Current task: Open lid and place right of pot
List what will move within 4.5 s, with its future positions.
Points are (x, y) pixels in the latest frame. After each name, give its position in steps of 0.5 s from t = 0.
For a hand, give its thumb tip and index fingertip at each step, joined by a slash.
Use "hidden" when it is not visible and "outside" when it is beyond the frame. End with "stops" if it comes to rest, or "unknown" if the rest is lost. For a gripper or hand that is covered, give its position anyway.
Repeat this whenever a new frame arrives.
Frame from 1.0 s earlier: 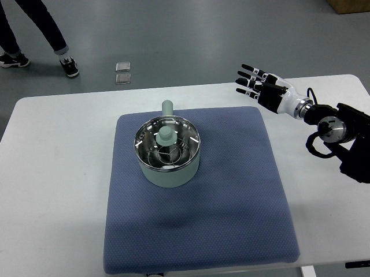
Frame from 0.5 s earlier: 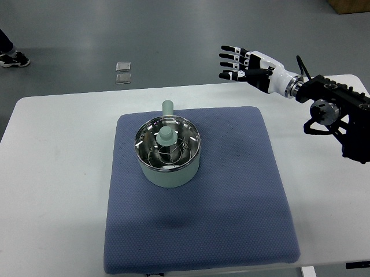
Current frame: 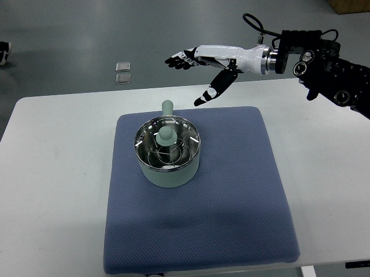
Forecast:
glass lid with green knob: (167, 143) (167, 143) (167, 143) (167, 143) (167, 143) (169, 142) (174, 131) (206, 113) (239, 128) (229, 143)
white and black robot hand: (195, 104)/(166, 62) (180, 130)/(129, 118) (179, 132)/(137, 123) (179, 133)/(145, 127) (178, 134)/(152, 132) (176, 133)/(158, 133) (182, 122)/(165, 121) (216, 103)/(198, 101) (248, 121)/(232, 117) (227, 110)/(207, 71)

